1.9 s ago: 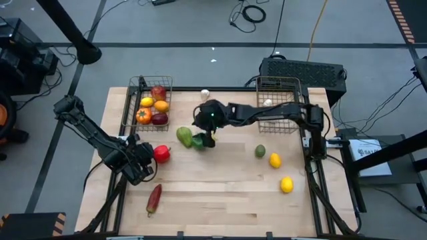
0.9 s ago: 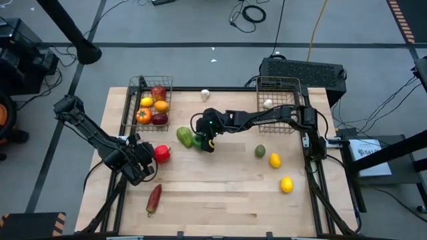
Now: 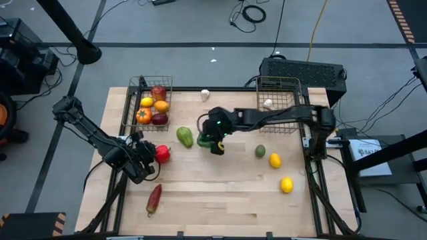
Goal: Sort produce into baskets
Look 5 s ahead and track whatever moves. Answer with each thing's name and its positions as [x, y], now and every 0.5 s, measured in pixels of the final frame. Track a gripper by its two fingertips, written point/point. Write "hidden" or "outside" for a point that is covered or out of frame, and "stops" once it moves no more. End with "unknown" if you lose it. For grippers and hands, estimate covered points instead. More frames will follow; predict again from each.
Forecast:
green bell pepper: [205, 139] [243, 115] [256, 107] [265, 101] [274, 95] [277, 99] [278, 103] stops
robot's left gripper: [156, 146]/[158, 152] [169, 148]/[170, 155] [181, 139]/[182, 145] [181, 134]/[183, 141] [182, 133]/[184, 140] [184, 135]/[186, 141] [187, 139]/[188, 146] [187, 136]/[188, 143] [185, 135]/[187, 141] [182, 149]/[183, 155] [159, 159]/[161, 165]
robot's right gripper: [202, 138]/[202, 137] [241, 113]/[241, 113] [269, 100]/[269, 100] [275, 97]/[275, 97] [278, 89]/[278, 89] [283, 93]/[284, 92] [279, 92]/[283, 91] [258, 101]/[263, 96] [245, 138]/[247, 131] [222, 139]/[224, 131] [190, 160]/[189, 152]

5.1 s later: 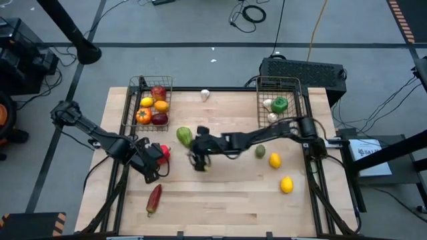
light green chayote: [185, 137] [185, 137] [185, 136] [185, 134] [184, 133] [181, 133] [178, 134] [177, 134] [176, 135] stops
robot's right gripper: [187, 154]/[188, 146] [187, 143]/[193, 134] [187, 146]/[195, 134] [186, 147]/[194, 135] [187, 144]/[196, 133] [184, 143]/[191, 131] [183, 142]/[189, 130] [186, 141]/[189, 129] [182, 142]/[183, 130] [181, 142]/[182, 129] [178, 145]/[179, 131]

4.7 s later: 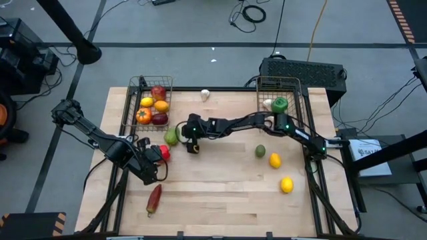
robot's right gripper: [182, 142]/[183, 128] [175, 148]/[175, 133] [172, 145]/[173, 131] [175, 144]/[176, 131] [178, 149]/[178, 137] [180, 146]/[179, 132] [177, 138]/[176, 125] [174, 141]/[173, 128] [176, 144]/[174, 132] [175, 142]/[174, 133] [179, 141]/[178, 132]

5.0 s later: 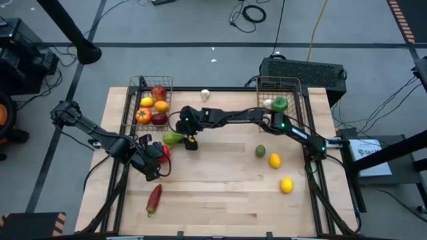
light green chayote: [173, 137] [194, 137] [215, 137] [254, 87] [274, 87] [275, 103] [273, 117] stops
white garlic bulb: hidden hidden [272, 118] [272, 118] hidden hidden hidden hidden [287, 118] stops
robot's left gripper: [161, 156]/[162, 161] [161, 156]/[162, 162] [161, 155]/[162, 161] [162, 155]/[163, 161] [164, 156]/[165, 162] [171, 151]/[172, 157] [173, 149]/[173, 156] [174, 147]/[174, 153] [175, 159]/[176, 165] [156, 187]/[157, 192] [154, 183]/[157, 189]
robot's right gripper: [179, 141]/[178, 132] [203, 146]/[201, 138] [224, 145]/[224, 136] [257, 96]/[262, 84] [279, 95]/[289, 88] [272, 117]/[280, 110] [265, 116]/[276, 109] [238, 115]/[249, 106] [224, 147]/[230, 132] [224, 147]/[231, 133] [223, 143]/[230, 129]

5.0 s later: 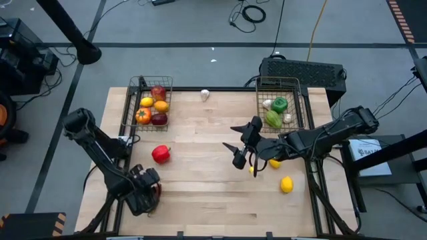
long red chili pepper: [154, 199] [154, 199] [154, 199] [155, 199] [155, 199] [155, 198] [155, 198] [157, 194] [162, 186] [172, 175] [181, 167]
robot's left gripper: [154, 183]/[157, 189] [154, 186]/[159, 197] [147, 194]/[155, 207] [146, 198]/[154, 211] [146, 200]/[151, 210] [150, 195]/[154, 205] [148, 197]/[151, 206] [150, 194]/[152, 202] [156, 185]/[159, 193] [169, 172]/[171, 181] [180, 165]/[183, 174]
robot's right gripper: [223, 143]/[230, 129] [223, 142]/[230, 128] [224, 143]/[230, 128] [224, 142]/[230, 128] [223, 141]/[230, 127] [223, 141]/[230, 127] [223, 141]/[230, 127] [223, 141]/[230, 127] [220, 150]/[224, 135] [203, 162]/[204, 148] [197, 164]/[197, 148]

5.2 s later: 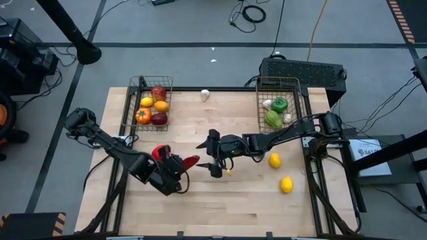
long red chili pepper: [185, 165] [188, 161] [189, 161] [189, 161] [189, 160] [189, 159] [191, 159] [202, 162] [208, 160] [209, 159] [206, 156]
robot's left gripper: [182, 163]/[185, 171] [185, 159]/[188, 167] [187, 159]/[190, 167] [187, 157]/[190, 166] [187, 157]/[190, 165] [188, 156]/[190, 164] [187, 151]/[192, 162] [180, 149]/[185, 164] [180, 155]/[185, 169] stops
robot's right gripper: [196, 164]/[196, 148] [195, 164]/[195, 147] [194, 160]/[194, 149] [194, 158]/[194, 151] [194, 158]/[194, 151] [194, 158]/[194, 151] [194, 157]/[194, 151] [196, 157]/[196, 151] [210, 163]/[209, 154] [210, 164]/[207, 153] [208, 158]/[206, 152]

